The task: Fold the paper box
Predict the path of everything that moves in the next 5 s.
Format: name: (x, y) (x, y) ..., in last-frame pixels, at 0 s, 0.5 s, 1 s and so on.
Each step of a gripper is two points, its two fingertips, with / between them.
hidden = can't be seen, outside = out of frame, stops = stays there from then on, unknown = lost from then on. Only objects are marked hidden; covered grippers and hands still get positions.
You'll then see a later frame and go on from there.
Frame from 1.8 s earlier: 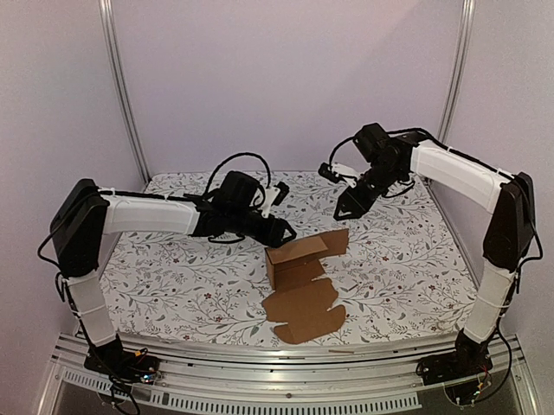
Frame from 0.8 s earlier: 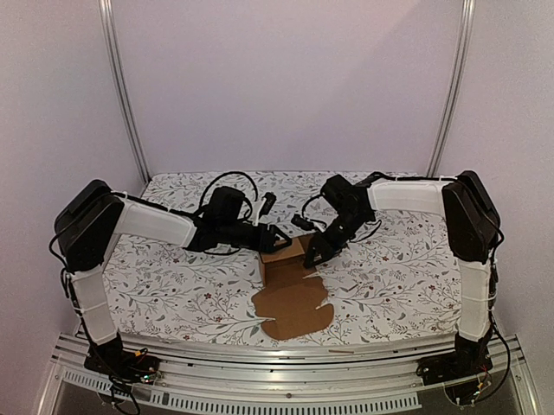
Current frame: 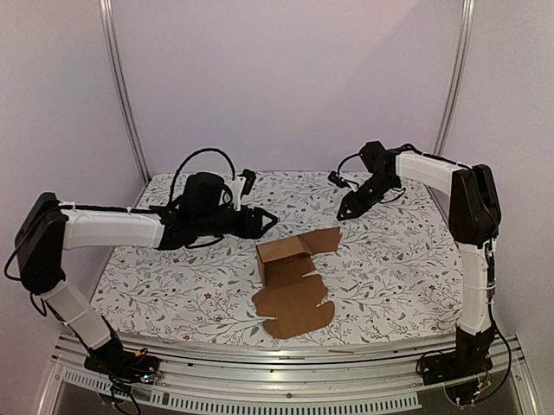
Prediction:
brown cardboard box: (293, 282) (281, 292) (275, 297) (272, 301) (264, 303) (262, 303) (261, 302) (261, 300) (263, 296) (260, 294) (270, 280)
robot's left gripper: (261, 219)/(277, 222) (241, 252)/(263, 262) (241, 242)/(257, 246) (250, 259)/(264, 260) (254, 259)/(267, 259) (246, 246)/(261, 249) (218, 234)/(237, 242) (215, 236)/(234, 254) (245, 256)/(254, 283) (255, 252)/(257, 275) (263, 238)/(268, 261)
robot's right gripper: (339, 217)/(344, 214) (323, 250)/(327, 245) (324, 263)/(327, 256) (328, 284)/(329, 275) (328, 300)/(327, 286) (319, 302)/(320, 285) (318, 300)/(322, 284) (313, 298)/(316, 294) (317, 282)/(317, 282) (312, 280)/(312, 279) (319, 274)/(320, 274)

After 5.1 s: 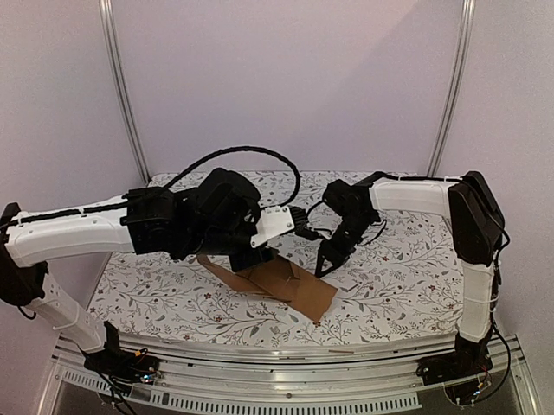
brown cardboard box: (272, 278) (277, 272) (277, 271) (279, 271) (284, 269) (287, 269) (291, 262) stops
robot's left gripper: (271, 231)/(278, 255) (242, 224)/(268, 251) (161, 236)/(183, 231) (227, 250)/(240, 245) (248, 240)/(259, 236) (263, 245)/(273, 242) (263, 245)/(272, 242) (248, 242)/(259, 238) (248, 204)/(259, 198) (268, 206)/(279, 199) (282, 204)/(292, 198)
robot's right gripper: (318, 275)/(319, 274) (329, 279)/(333, 278) (332, 277)/(332, 277) (294, 307)/(293, 307) (290, 298)/(290, 298) (287, 284)/(286, 284) (293, 284)/(292, 280) (313, 242)/(317, 225) (294, 282)/(297, 258) (281, 286)/(287, 260) (277, 289)/(285, 265)

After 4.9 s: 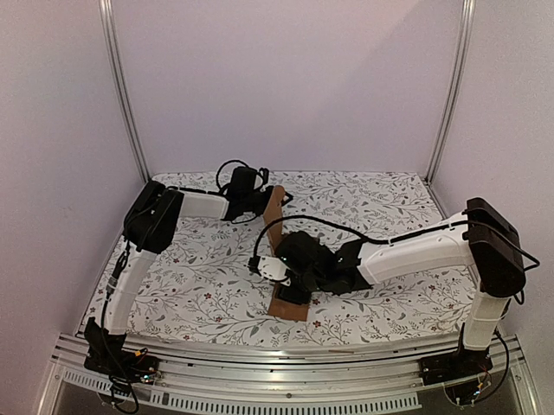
brown cardboard box: (291, 261) (291, 261) (293, 255) (293, 253) (293, 252) stops
robot's left gripper: (281, 204)/(292, 198) (284, 212)/(292, 207) (285, 214)/(292, 210) (288, 218)/(296, 215) (289, 221)/(297, 219) (289, 222)/(297, 221) (267, 216)/(277, 213) (230, 230)/(243, 227) (221, 257)/(236, 256) (230, 273)/(246, 274) (234, 271)/(250, 273)
robot's right gripper: (278, 290)/(285, 265) (277, 285)/(283, 269) (287, 268)/(291, 260) (278, 279)/(284, 262) (281, 271)/(286, 262) (290, 262)/(293, 256) (294, 268)/(300, 251) (321, 212)/(328, 200) (317, 242)/(321, 234) (327, 245)/(332, 233) (339, 256)/(332, 243)

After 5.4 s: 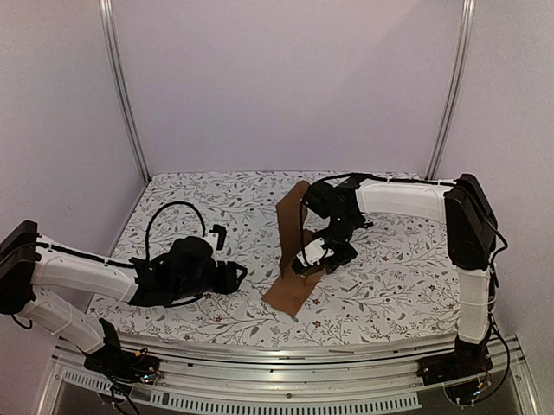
brown cardboard box: (298, 251) (309, 247) (309, 252) (308, 257) (308, 257) (308, 255) (309, 256) (310, 256) (310, 255) (312, 256) (295, 249)
robot's left gripper: (232, 270)/(247, 271) (230, 271)/(246, 272) (272, 255)/(281, 257) (285, 263)/(290, 264) (297, 265)/(301, 266) (299, 263)/(303, 263) (279, 265)/(286, 265) (259, 215)/(278, 222) (295, 193)/(312, 204) (308, 206)/(310, 208) (262, 211)/(262, 211)
robot's right gripper: (330, 271)/(324, 263) (328, 274)/(327, 273) (328, 287)/(327, 287) (327, 287)/(327, 286) (325, 288)/(325, 287) (325, 287)/(324, 286) (330, 292)/(325, 286) (341, 265)/(335, 250) (369, 249)/(371, 232) (373, 251)/(378, 235) (378, 210)/(391, 198)

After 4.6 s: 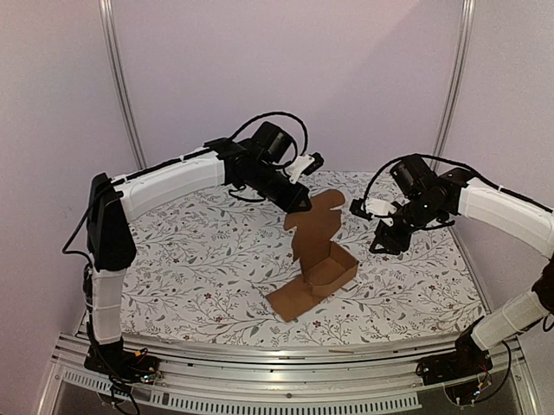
brown cardboard box: (313, 257) (288, 247) (281, 248) (271, 257) (271, 257) (271, 257) (271, 272) (270, 287) (270, 294) stops
robot's left gripper: (308, 208)/(309, 208) (247, 220)/(247, 220) (230, 250)/(233, 245) (203, 264)/(216, 255) (227, 226)/(242, 233) (262, 224)/(271, 231) (266, 233)/(271, 236) (257, 265)/(266, 270) (247, 247)/(262, 258) (259, 252)/(260, 264) (274, 260)/(271, 272)
robot's right gripper: (372, 250)/(377, 234) (377, 202)/(391, 191) (364, 215)/(377, 206) (345, 228)/(357, 218) (337, 243)/(345, 231) (340, 277)/(345, 262) (332, 276)/(337, 263) (317, 278)/(322, 264) (326, 269)/(332, 254) (344, 251)/(351, 239) (343, 252)/(351, 240)

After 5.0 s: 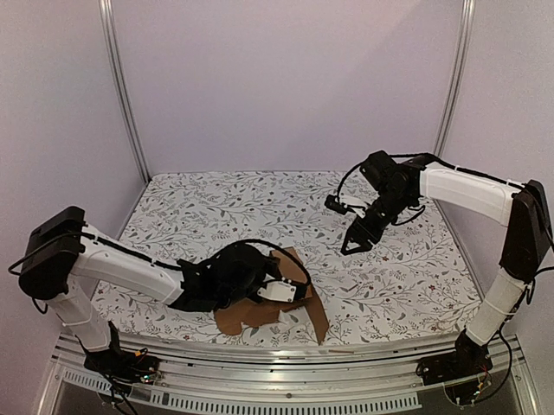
brown cardboard box: (270, 294) (279, 288) (274, 272) (283, 274) (288, 278) (288, 278) (288, 277) (287, 275) (283, 282) (282, 285) (281, 288)
robot's left gripper: (277, 260)/(275, 271) (290, 250)/(290, 251) (264, 230)/(264, 230) (266, 232)/(271, 254) (246, 207)/(274, 229) (263, 222)/(284, 224) (261, 245)/(278, 244) (236, 241)/(255, 238) (238, 248)/(256, 242) (232, 253)/(251, 246) (242, 257)/(258, 250)
robot's right gripper: (343, 252)/(351, 240) (344, 254)/(351, 242) (343, 255)/(351, 243) (344, 254)/(351, 243) (346, 253)/(354, 241) (356, 253)/(362, 241) (342, 264)/(346, 256) (327, 241)/(327, 239) (313, 244)/(313, 244) (304, 251)/(303, 246) (325, 236)/(325, 227)

